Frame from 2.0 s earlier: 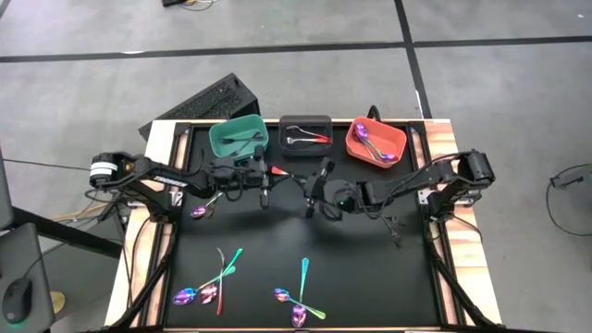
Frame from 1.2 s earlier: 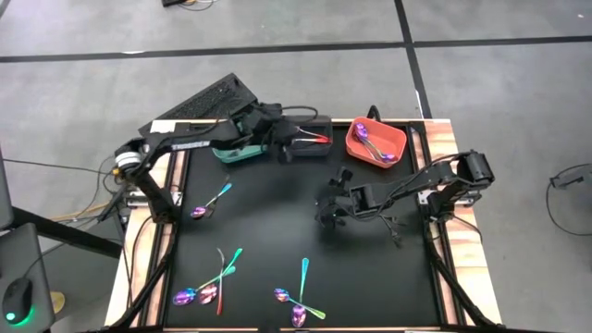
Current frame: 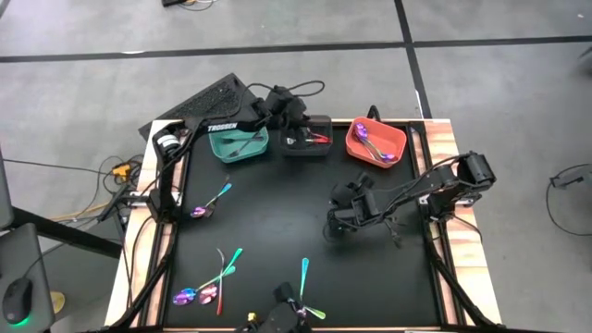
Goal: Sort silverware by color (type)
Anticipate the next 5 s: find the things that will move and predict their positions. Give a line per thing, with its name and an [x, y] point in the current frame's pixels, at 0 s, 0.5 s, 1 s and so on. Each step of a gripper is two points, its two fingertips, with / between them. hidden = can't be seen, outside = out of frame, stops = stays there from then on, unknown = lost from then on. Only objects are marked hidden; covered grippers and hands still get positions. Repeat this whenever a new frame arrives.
left gripper: [300, 132]/[300, 144] [284, 143]/[287, 156] [268, 154]/[274, 168] [261, 163]/[267, 177] [263, 173]/[267, 188] [258, 193]/[261, 207] [258, 196]/[261, 211] [258, 195]/[262, 210] [256, 194]/[262, 209] [251, 193]/[256, 209] [236, 218]/[232, 235]
right gripper: [337, 200]/[329, 214] [327, 206]/[322, 218] [318, 212]/[315, 222] [309, 210]/[306, 218] [299, 207]/[296, 215] [297, 212]/[295, 220] [296, 211]/[294, 218] [293, 214]/[291, 221] [289, 219]/[286, 225] [294, 224]/[292, 231] [295, 224]/[293, 231]

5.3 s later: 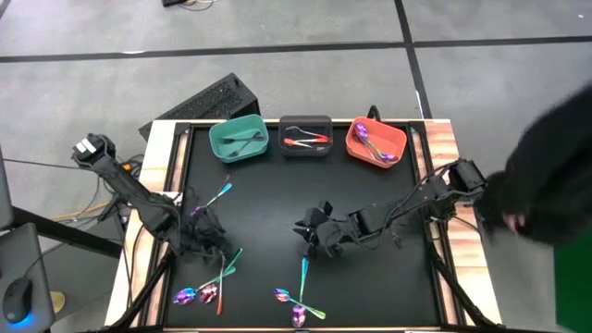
left gripper: [225, 240]/[212, 258] [224, 250]/[208, 264] [226, 250]/[210, 264] [232, 247]/[218, 261] [236, 247]/[223, 260] [232, 254]/[219, 265] [229, 261]/[216, 270] [231, 255]/[222, 262] [238, 241]/[230, 252] [247, 220]/[241, 238] [245, 199]/[250, 212]
right gripper: [294, 223]/[292, 230] [295, 223]/[293, 230] [296, 222]/[294, 228] [298, 219]/[296, 225] [299, 219]/[297, 225] [299, 218]/[297, 224] [299, 217]/[297, 223] [299, 216]/[298, 223] [307, 215]/[305, 222] [329, 215]/[328, 224] [345, 215]/[343, 224]

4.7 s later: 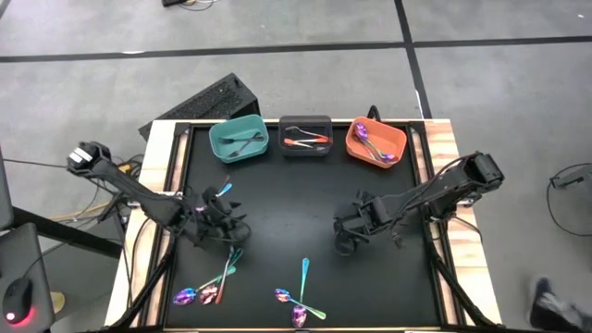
black fork: [388, 219] [383, 218] [379, 217] [371, 214] [360, 211] [358, 207] [346, 204] [314, 182] [304, 191] [292, 184] [269, 164]
black fork: [389, 228] [389, 228] [389, 228] [385, 228] [378, 228] stops
left gripper: [242, 203]/[247, 216] [247, 195]/[252, 209] [251, 187]/[256, 201] [250, 184]/[255, 197] [245, 183]/[251, 196] [258, 189]/[264, 203] [264, 188]/[269, 202] [290, 189]/[292, 203] [312, 189]/[312, 203] [300, 184]/[300, 190] [273, 164]/[273, 167]
right gripper: [337, 216]/[335, 226] [350, 214]/[348, 223] [364, 212]/[361, 220] [365, 210]/[363, 216] [359, 208]/[358, 212] [354, 204]/[353, 208] [340, 200]/[340, 204] [314, 179]/[313, 182] [303, 187]/[302, 190] [307, 186]/[304, 190] [309, 183]/[306, 190]

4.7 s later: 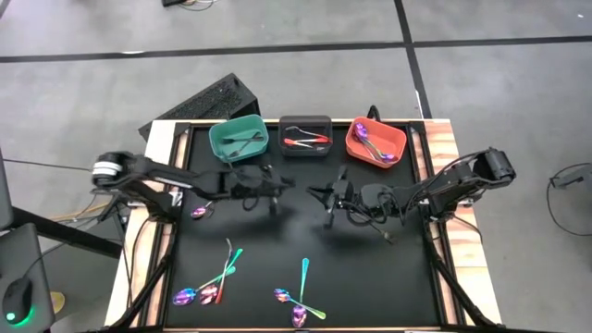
black fork: [287, 181] [257, 152] [244, 143] stops
left gripper: [295, 182]/[295, 185] [259, 151]/[258, 155] [247, 137]/[243, 146] [252, 156]/[245, 168] [256, 188]/[247, 202] [261, 221]/[249, 236] [268, 243]/[254, 257] [275, 252]/[260, 263] [274, 240]/[262, 253] [269, 234]/[258, 248] [255, 240]/[243, 253]
right gripper: [308, 186]/[305, 191] [309, 181]/[306, 189] [311, 177]/[307, 186] [311, 184]/[307, 193] [310, 198]/[307, 207] [309, 213]/[306, 222] [309, 218]/[307, 227] [313, 217]/[310, 225] [327, 212]/[325, 223] [337, 211]/[336, 223] [342, 214]/[341, 225]

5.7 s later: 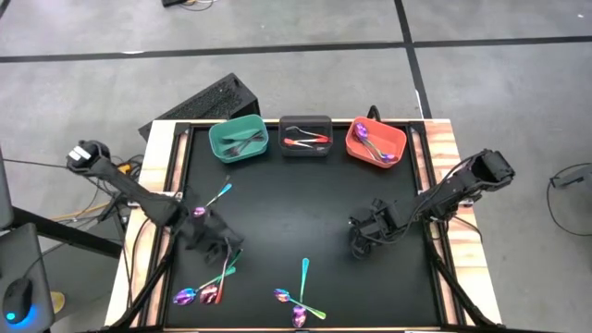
red-handled silver fork: [225, 272] [225, 272] [225, 272] [227, 270] [228, 271] [236, 273] stops
left gripper: [237, 248]/[222, 259] [236, 252]/[221, 261] [236, 252]/[222, 259] [234, 249]/[226, 253] [236, 256]/[228, 260] [239, 243]/[226, 248] [244, 242]/[229, 248] [249, 251]/[233, 257] stops
right gripper: [350, 218]/[349, 228] [348, 216]/[347, 226] [348, 216]/[347, 226] [349, 216]/[348, 227] [349, 216]/[348, 227] [345, 214]/[344, 224] [336, 213]/[334, 222] stops

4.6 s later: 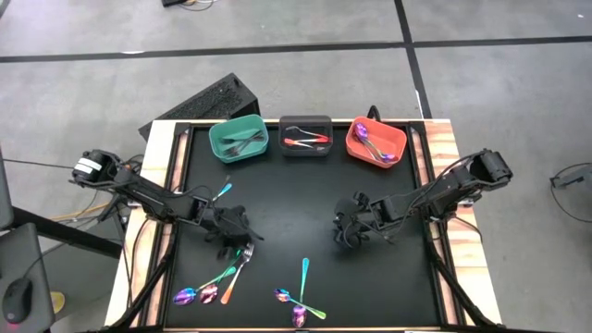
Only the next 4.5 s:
red-handled silver fork: [238, 273] [237, 274] [234, 271] [233, 261] [265, 214] [273, 202] [273, 202] [272, 201] [273, 198] [274, 196]
left gripper: [250, 253]/[235, 260] [249, 254]/[236, 259] [249, 255]/[241, 258] [248, 249]/[244, 252] [275, 192]/[273, 195] [281, 179]/[280, 181] stops
right gripper: [335, 214]/[333, 222] [335, 214]/[333, 222] [335, 215]/[333, 223] [334, 215]/[332, 223] [312, 198]/[309, 207] [300, 184]/[297, 194] [282, 182]/[279, 194] [277, 186]/[274, 194] [276, 186]/[273, 193] [271, 186]/[268, 193]

